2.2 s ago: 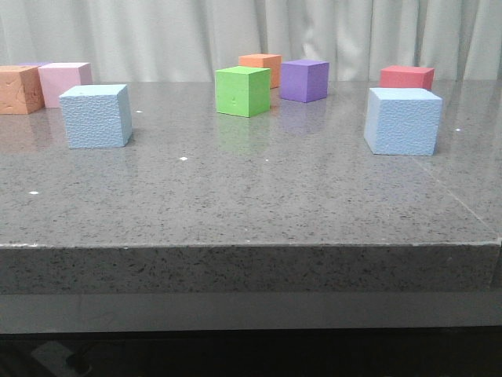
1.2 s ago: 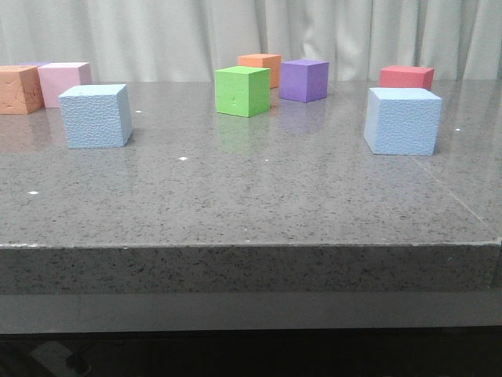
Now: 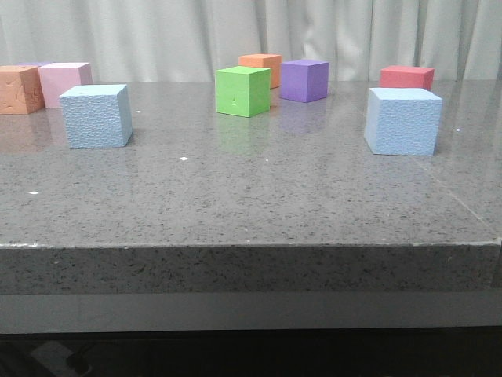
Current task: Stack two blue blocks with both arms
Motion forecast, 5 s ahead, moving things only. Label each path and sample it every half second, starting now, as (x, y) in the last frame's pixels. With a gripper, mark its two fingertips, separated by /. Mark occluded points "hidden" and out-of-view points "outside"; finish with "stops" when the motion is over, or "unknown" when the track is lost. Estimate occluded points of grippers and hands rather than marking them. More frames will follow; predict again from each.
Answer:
robot's right gripper: outside outside outside outside outside outside outside (377, 44)/(439, 48) (374, 80)/(434, 84) (371, 92)/(429, 97) (373, 115)/(420, 118)

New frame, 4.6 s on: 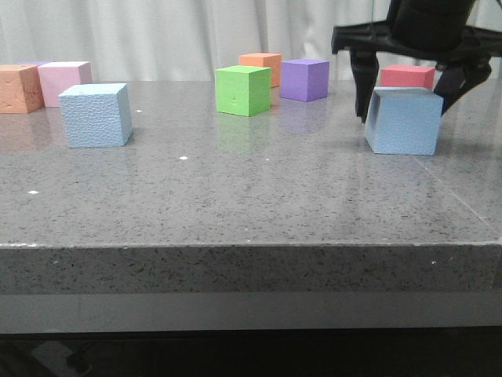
light blue foam block: (403, 121) (406, 121) (370, 98) (299, 103) (264, 120) stops
robot's right gripper: (368, 101)/(426, 106) (373, 115)/(420, 118) (351, 95)/(399, 97) (255, 88)/(301, 91) (238, 116)/(286, 119) (241, 54)/(298, 59) outside outside outside stops

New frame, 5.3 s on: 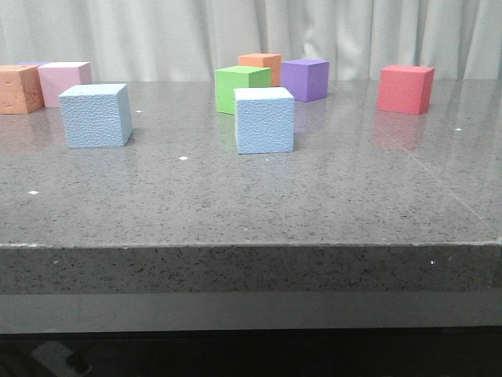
light blue foam block: (96, 115) (96, 115) (96, 115) (96, 115) (111, 76) (131, 26) (186, 32) (242, 40) (266, 47) (266, 53) (263, 55)
robot's left gripper: outside outside (57, 42)/(109, 43) (72, 95)/(123, 92) (83, 123)/(125, 120) (123, 38)/(158, 38) outside (275, 24)/(281, 43) (274, 44)/(279, 63) (273, 52)/(279, 71) (268, 54)/(274, 72)

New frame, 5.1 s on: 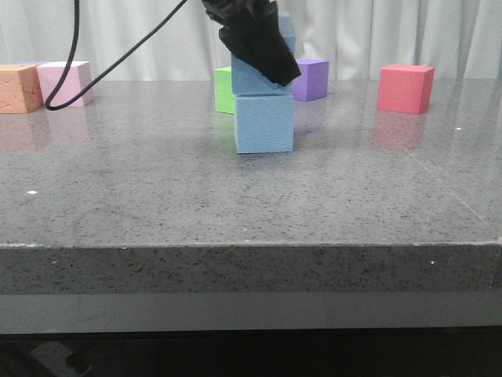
robot's left gripper: (268, 54)/(274, 72) (270, 51)/(279, 73) outside/(282, 7) outside outside outside outside outside outside outside outside

